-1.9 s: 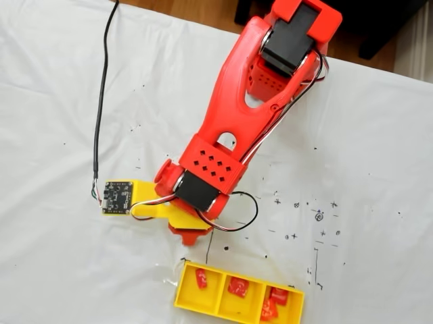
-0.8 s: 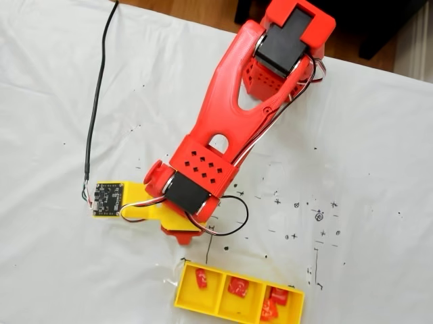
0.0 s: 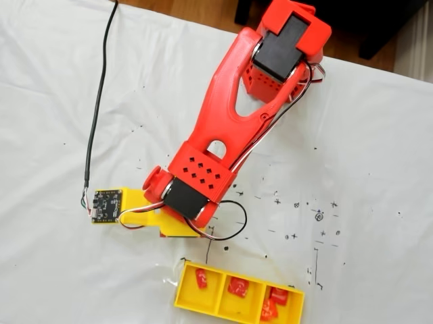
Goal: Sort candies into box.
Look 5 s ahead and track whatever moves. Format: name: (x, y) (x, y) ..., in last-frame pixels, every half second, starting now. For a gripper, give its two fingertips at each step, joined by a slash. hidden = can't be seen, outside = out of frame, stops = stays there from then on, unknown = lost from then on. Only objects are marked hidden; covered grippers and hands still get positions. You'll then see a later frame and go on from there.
robot gripper: (187, 225)/(189, 211) (190, 225)/(191, 211) (212, 248)/(214, 235) (233, 287)/(234, 274) (236, 305)/(237, 292) (235, 306)/(236, 293) (237, 292)/(238, 282) (240, 276)/(241, 269) (224, 244)/(225, 240) (190, 198)/(191, 194) (176, 184)/(178, 174)

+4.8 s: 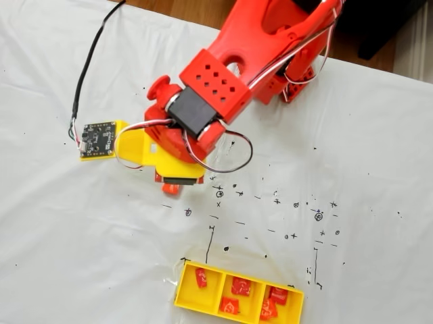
robot gripper: (179, 178)/(179, 174) (173, 193)/(176, 173) (168, 205)/(173, 173) (168, 207)/(172, 177) (166, 210)/(171, 180) (168, 205)/(172, 179) (169, 198)/(171, 179) (169, 196)/(171, 182) (175, 223)/(177, 210) (186, 271)/(189, 258) (187, 298)/(189, 285)

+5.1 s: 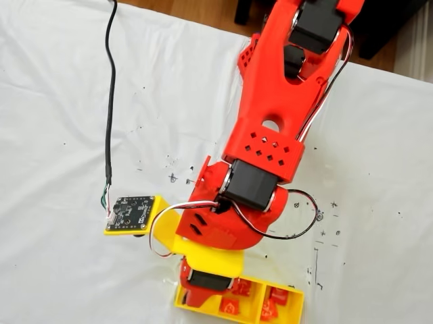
robot gripper: (187, 303)/(189, 290) (193, 298)/(196, 285) (193, 296)/(196, 283) (200, 319)/(196, 281) (200, 287)/(199, 275) (232, 228)/(232, 224) (258, 174)/(258, 170) (254, 164)/(255, 159) stops

